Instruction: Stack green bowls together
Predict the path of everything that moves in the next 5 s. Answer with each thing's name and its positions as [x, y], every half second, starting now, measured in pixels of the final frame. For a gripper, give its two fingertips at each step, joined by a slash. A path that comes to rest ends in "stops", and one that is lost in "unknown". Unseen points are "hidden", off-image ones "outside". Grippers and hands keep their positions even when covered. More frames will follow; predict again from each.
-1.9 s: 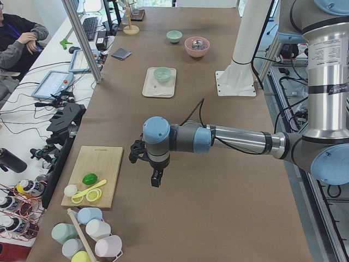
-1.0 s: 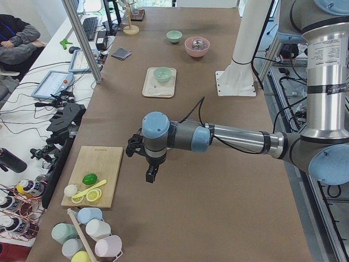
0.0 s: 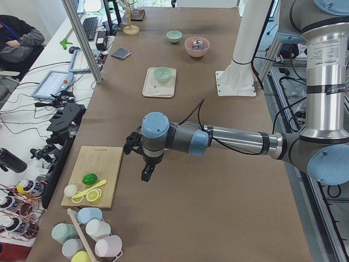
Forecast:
robot's left gripper: [148, 178]/[156, 161] [142, 175]/[152, 158] [140, 179]/[149, 162] [147, 167]/[155, 151] [156, 158]/[162, 143] [160, 156]/[164, 142] [161, 156]/[164, 143] [160, 156]/[164, 143] [160, 155]/[163, 144] [161, 150]/[161, 149] [161, 145]/[161, 145]
robot's right gripper: [174, 8]/[173, 6] [168, 9]/[167, 7] [166, 14]/[165, 9] [167, 18]/[167, 13] stops

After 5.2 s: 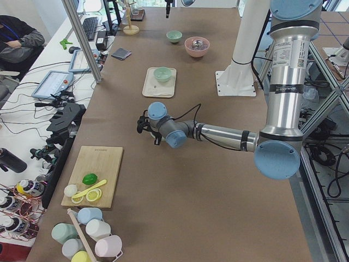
green bowl: [161, 132] [161, 109] [162, 87] [162, 70] [163, 69] [163, 68] [163, 71] stops
robot's left gripper: [159, 140]/[159, 139] [157, 120]/[157, 119] [161, 94]/[161, 94] [166, 77]/[166, 76] [166, 74]/[166, 73] [166, 75]/[166, 75] [165, 77]/[165, 76] stops

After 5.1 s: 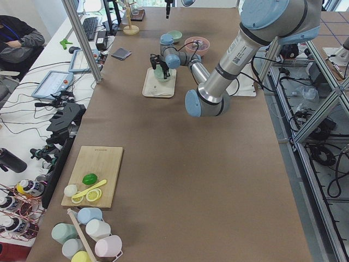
robot's left gripper: [165, 79]/[165, 79] [166, 79]/[165, 78] [166, 77]/[166, 77] [166, 78]/[165, 77] [167, 78]/[165, 73] [167, 83]/[166, 73] [164, 108]/[166, 96] [160, 128]/[165, 114] [160, 132]/[165, 117] stops
robot's right gripper: [168, 19]/[168, 15] [168, 19]/[168, 15] [168, 19]/[168, 15] [168, 19]/[168, 15] [168, 19]/[168, 15] [168, 20]/[168, 15] [171, 23]/[171, 18] [172, 30]/[173, 25] [174, 35]/[174, 30] [175, 36]/[175, 32] [175, 35]/[175, 34]

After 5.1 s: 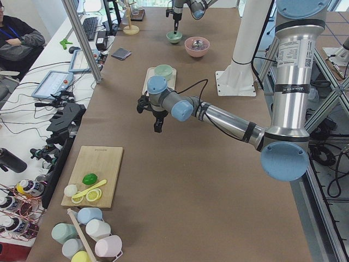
green bowl: [174, 37] [170, 39] [167, 41] [164, 46] [161, 52] [160, 58] [162, 64] [163, 66] stops
robot's left gripper: [160, 131]/[164, 117] [160, 131]/[164, 117] [154, 146]/[161, 131] [149, 170]/[158, 153] [149, 174]/[158, 157] stops
robot's right gripper: [175, 35]/[175, 34] [174, 35]/[174, 35] [167, 37]/[168, 37] [161, 38]/[161, 38] [162, 47]/[162, 46] [164, 56]/[164, 56] [166, 61]/[166, 61] [166, 63]/[166, 62] stops

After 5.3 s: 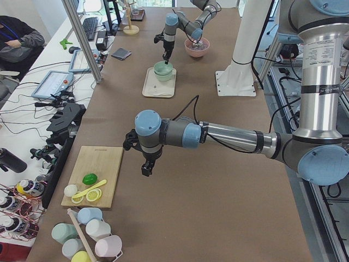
robot's left gripper: [150, 173]/[159, 156] [150, 173]/[159, 156] [150, 173]/[159, 156] [150, 172]/[159, 155] [150, 172]/[159, 155] [150, 172]/[159, 155] [150, 172]/[159, 155] [152, 175]/[160, 157] [154, 180]/[162, 162] [162, 191]/[168, 171] [162, 190]/[168, 170]
robot's right gripper: [167, 65]/[167, 65] [166, 65]/[167, 65] [166, 66]/[166, 65] [166, 66]/[166, 66] [166, 66]/[166, 66] [164, 67]/[166, 65] [163, 67]/[166, 61] [160, 60]/[164, 54] [158, 46]/[161, 41] [159, 28]/[160, 23] [168, 13]/[168, 8]

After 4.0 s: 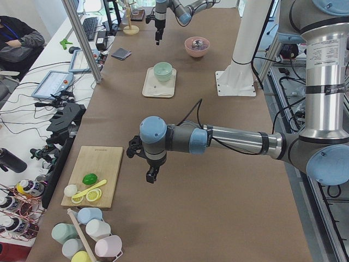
robot's left gripper: [154, 179]/[162, 161] [162, 191]/[168, 171] [162, 190]/[168, 170] [161, 189]/[167, 169] [158, 182]/[166, 163] [159, 177]/[167, 159] [161, 184]/[168, 164] stops
robot's right gripper: [158, 47]/[161, 42] [159, 29]/[160, 24] [167, 14]/[167, 9] [177, 9]/[177, 4] stops

